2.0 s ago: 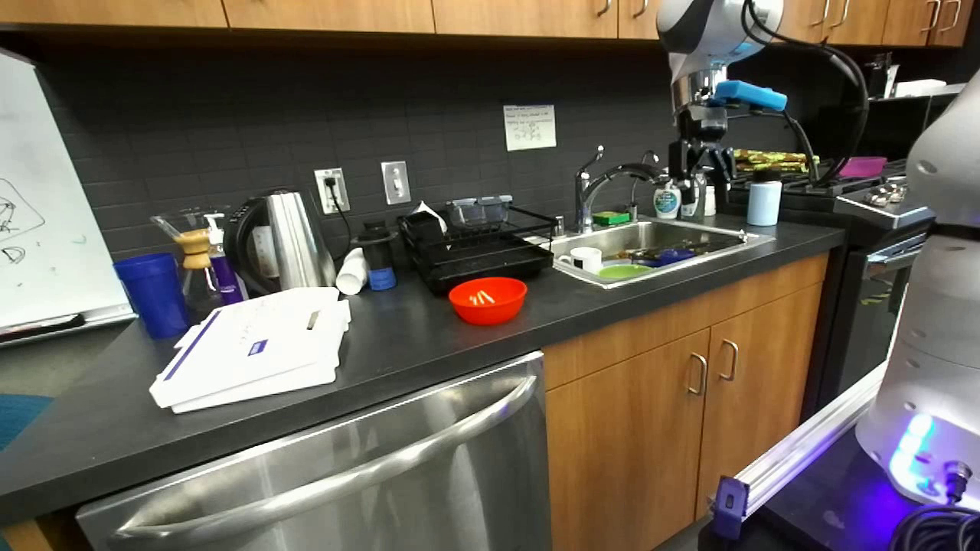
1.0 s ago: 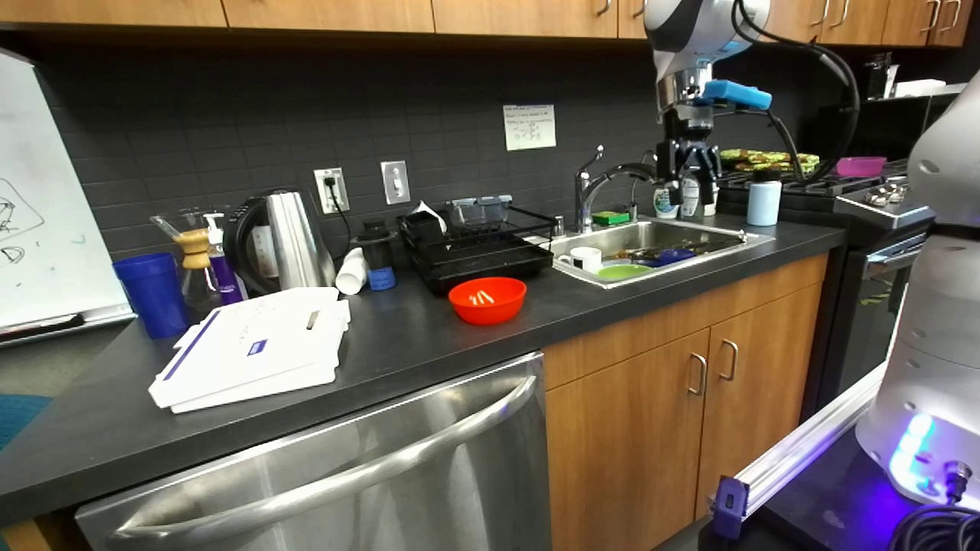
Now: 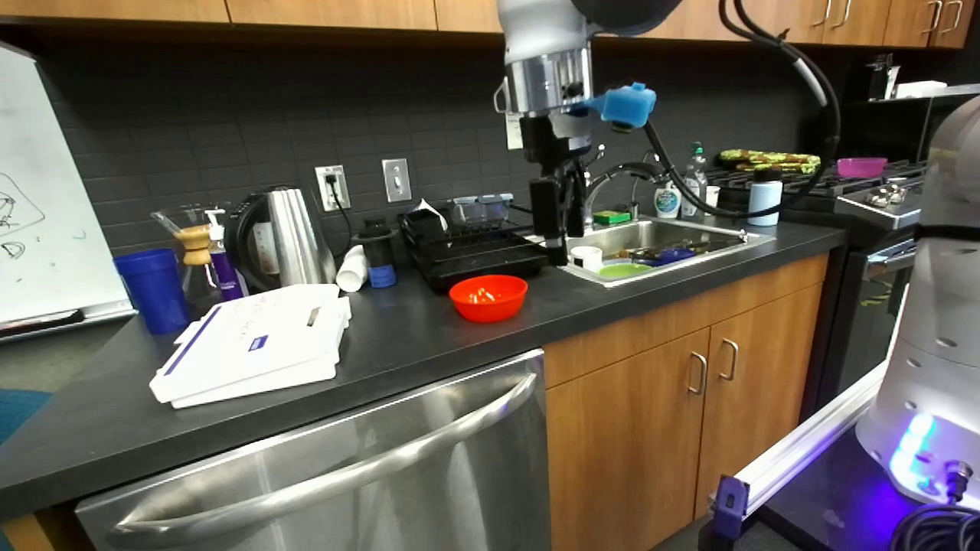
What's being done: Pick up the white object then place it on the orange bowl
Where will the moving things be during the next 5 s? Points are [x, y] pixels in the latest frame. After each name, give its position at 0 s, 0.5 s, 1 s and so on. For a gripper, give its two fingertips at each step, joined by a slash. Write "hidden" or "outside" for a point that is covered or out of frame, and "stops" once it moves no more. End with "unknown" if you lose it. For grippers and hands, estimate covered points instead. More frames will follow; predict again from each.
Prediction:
gripper: [574, 240]/[559, 266] [512, 251]/[485, 282] [451, 266]/[399, 286] [393, 257]/[329, 262] [381, 317]/[316, 334] [350, 297]/[280, 313] [332, 270]/[262, 282] [332, 253]/[270, 262] [368, 248]/[315, 258] [377, 257]/[327, 269] [384, 273]/[333, 285]

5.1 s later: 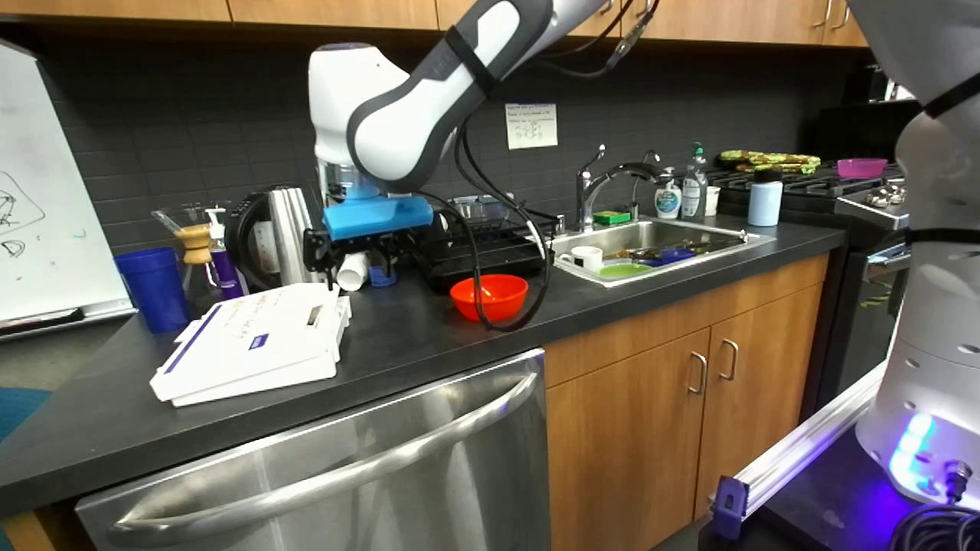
gripper: [384, 275]/[332, 288] [375, 281]/[320, 290] [373, 284]/[318, 293] [358, 307]/[300, 320] [351, 290]/[294, 302] [369, 292]/[318, 306] [370, 300]/[319, 316] [371, 299]/[320, 315] [371, 299]/[321, 316] [370, 307]/[319, 325] [357, 316]/[331, 326]

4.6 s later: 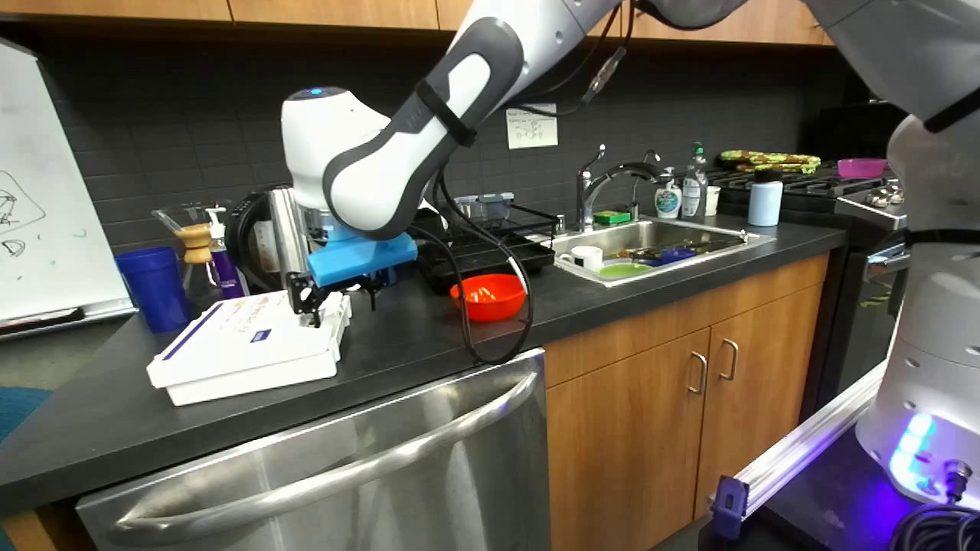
white plastic lid with blue stripe: [253, 332] [266, 329] [286, 324] [290, 322] [292, 314] [289, 290] [286, 267] [334, 224] [403, 217] [423, 214] [450, 208]
white plastic box base: [256, 355] [269, 351] [291, 347] [294, 344] stops
gripper: [369, 309]/[320, 326] [355, 317]/[334, 324] [359, 313]/[348, 317] [362, 310]/[351, 314] [365, 302]/[354, 305] [359, 295]/[347, 298] [348, 279]/[335, 280] [397, 235]/[386, 235] [456, 224]/[447, 224] [475, 220]/[466, 221] [504, 217]/[495, 218]

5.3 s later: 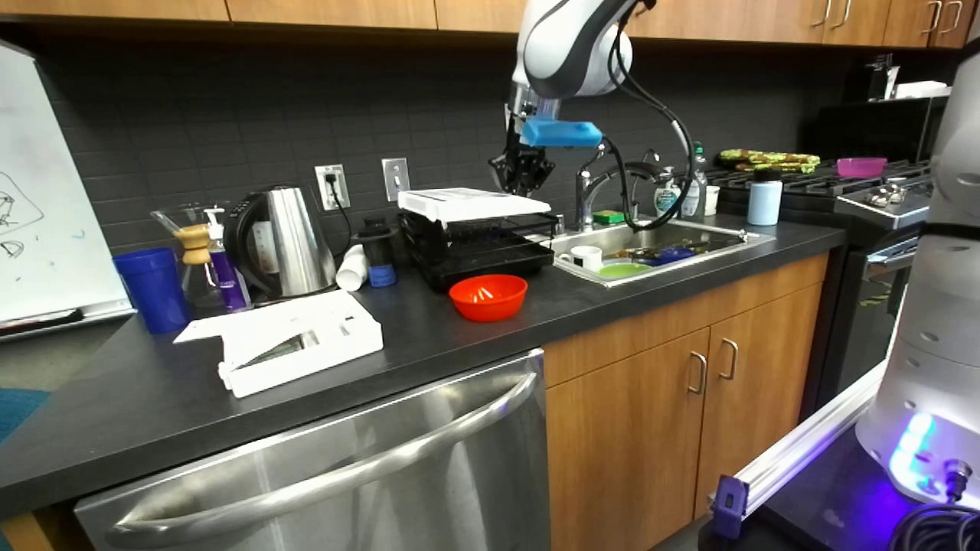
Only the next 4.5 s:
white plastic lid with blue stripe: [469, 204] [476, 202] [483, 200] [490, 203] [499, 221] [508, 245] [517, 293] [525, 340] [530, 369] hidden
gripper: [517, 210]/[508, 211] [529, 178]/[521, 178] [537, 195]/[529, 197] [534, 196]/[526, 198] [544, 220]/[537, 223] [551, 231]/[543, 234] [556, 234]/[542, 239] [565, 231]/[536, 244] stops

